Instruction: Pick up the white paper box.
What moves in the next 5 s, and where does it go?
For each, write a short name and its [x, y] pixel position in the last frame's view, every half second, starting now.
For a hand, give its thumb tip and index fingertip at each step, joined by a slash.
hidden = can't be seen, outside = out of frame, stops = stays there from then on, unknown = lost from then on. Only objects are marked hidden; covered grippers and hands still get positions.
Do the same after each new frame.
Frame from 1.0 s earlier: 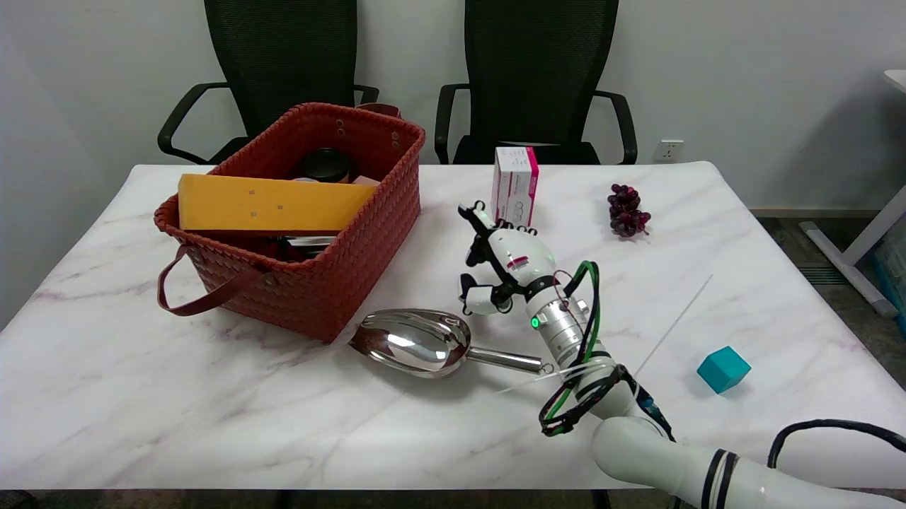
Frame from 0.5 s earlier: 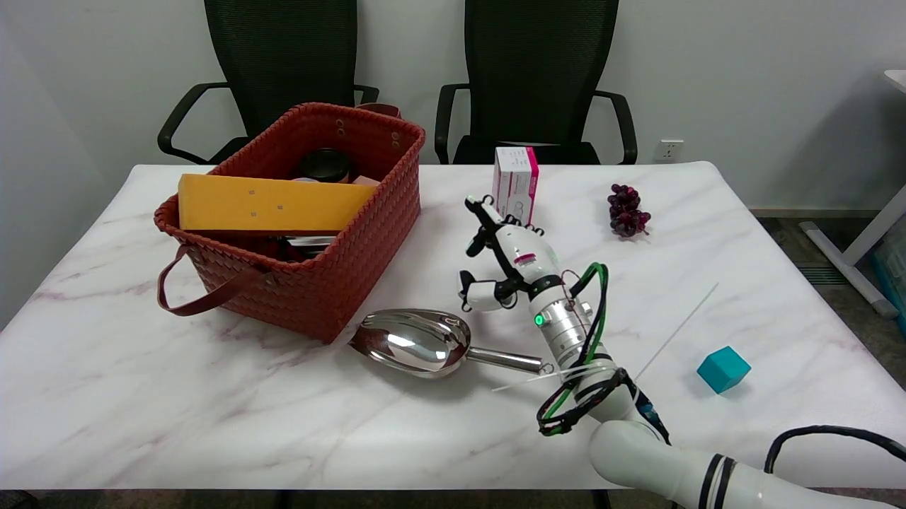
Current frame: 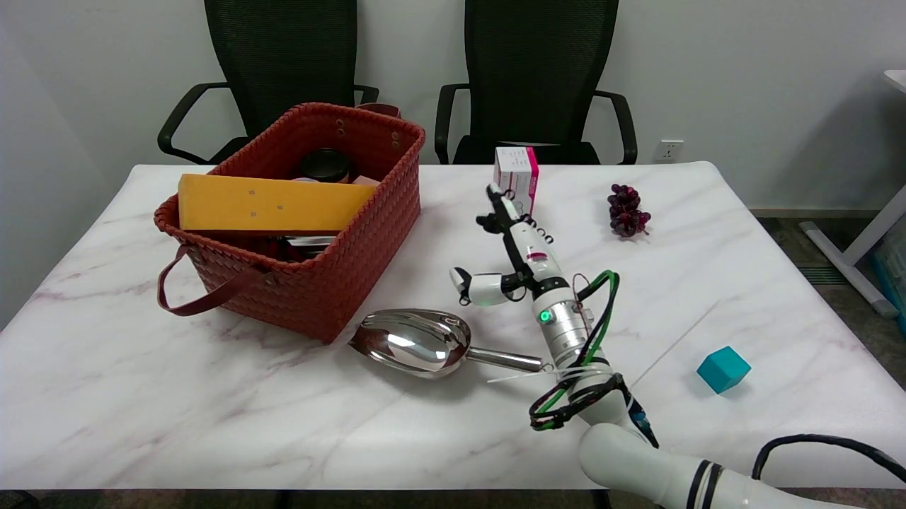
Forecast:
white five-fingered robot hand: [454, 270]/[488, 188] [440, 253]/[508, 175] [442, 236]/[518, 177] [443, 220]/[528, 178] [446, 202]/[540, 177] [446, 190]/[546, 169] [444, 180]/[549, 164] [452, 182]/[558, 161] [470, 188]/[563, 161] [464, 183]/[555, 157] [469, 178]/[556, 159]

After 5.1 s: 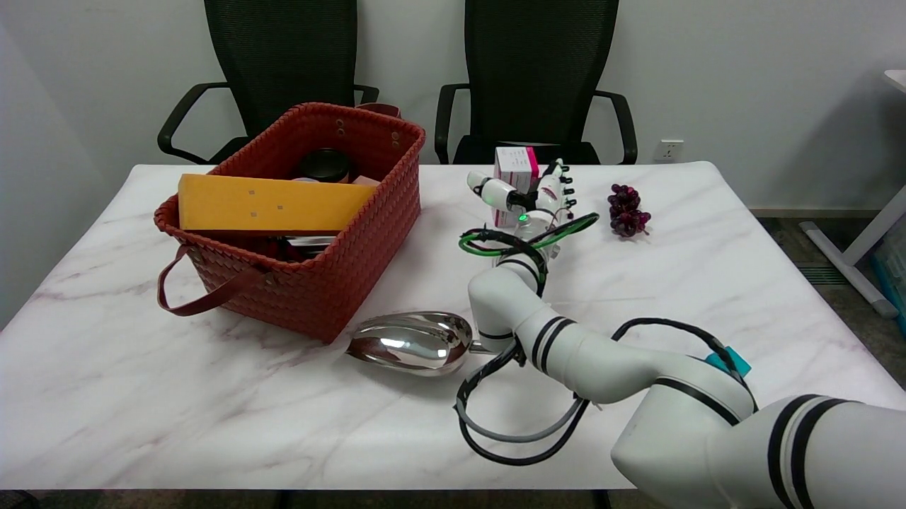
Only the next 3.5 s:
white and pink paper box: [515, 187] [514, 187] [513, 186] [513, 185] [515, 184] [517, 177] [524, 151] [515, 103]
white five-fingered robot hand: [470, 177]/[556, 160] [470, 173]/[553, 157] [484, 174]/[551, 157] [491, 173]/[551, 159] [496, 172]/[551, 163] [500, 153]/[553, 154] [504, 124]/[562, 126] [494, 76]/[558, 72]

